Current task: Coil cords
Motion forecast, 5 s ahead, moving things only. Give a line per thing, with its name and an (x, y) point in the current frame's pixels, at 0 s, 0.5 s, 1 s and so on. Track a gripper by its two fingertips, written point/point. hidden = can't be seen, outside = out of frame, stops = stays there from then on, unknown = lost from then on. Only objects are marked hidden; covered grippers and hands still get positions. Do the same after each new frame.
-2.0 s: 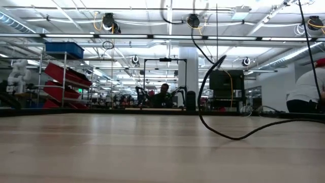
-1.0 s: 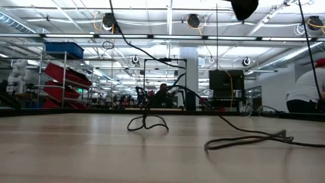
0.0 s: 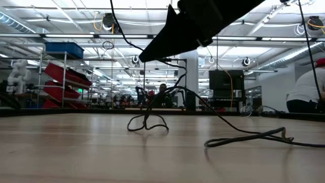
black cord: (196, 109) (196, 109) (241, 124) (262, 114) (263, 94) (246, 89) (235, 80) (243, 86) (242, 94) (234, 101) (208, 97)

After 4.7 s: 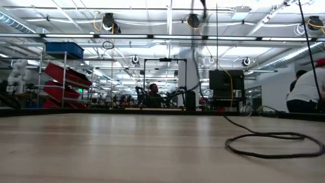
black cord: (231, 104) (204, 95) (197, 91) (185, 86) (178, 83) (180, 83) (178, 82) (184, 84) (211, 86) (245, 90) (249, 114)
right gripper: outside outside outside (173, 16)/(178, 25) (160, 15)/(166, 30) (159, 11)/(164, 23) (155, 23)/(159, 31) (157, 33)/(161, 39) (188, 49)/(192, 53) (240, 64)/(244, 68) (263, 70)/(267, 74)

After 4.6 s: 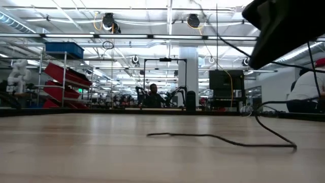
black cord: (249, 94) (249, 119) (206, 123) (141, 104) (140, 104) (147, 103) (165, 101) (183, 99) (215, 102) (240, 106) (228, 114)
right gripper: (249, 64)/(253, 69) (266, 71)/(270, 75) (244, 45)/(247, 50) (164, 0)/(166, 6) (86, 15)/(91, 26) (56, 35)/(64, 51) (93, 30)/(100, 42) (130, 24)/(135, 32) outside outside outside

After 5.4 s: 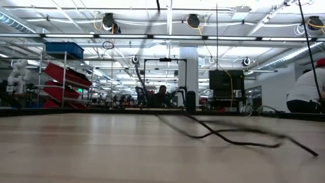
black cord: (206, 112) (198, 96) (191, 81) (184, 71) (175, 71) (167, 71) (200, 77) (244, 84) (241, 116) (200, 104) (198, 104)

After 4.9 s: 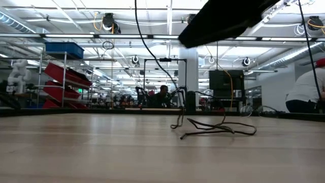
black cord: (198, 104) (196, 104) (201, 104) (215, 104) (228, 104) (230, 104) (213, 105) (203, 107) (205, 107) (214, 111) (216, 118)
right gripper: (179, 38)/(186, 47) (161, 45)/(168, 54) (151, 50)/(157, 58) outside outside outside outside outside outside outside outside

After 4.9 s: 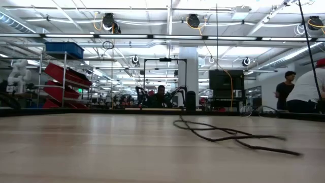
black cord: (218, 119) (211, 114) (211, 114) (213, 114) (213, 114) (213, 114) (213, 113) (219, 114) (226, 114) (228, 114) (235, 108)
right gripper: outside outside outside (189, 15)/(191, 20) (178, 5)/(181, 12) (174, 2)/(177, 11) (177, 8)/(179, 17) (198, 9)/(200, 18) (233, 21)/(235, 28) (237, 10)/(238, 18) outside

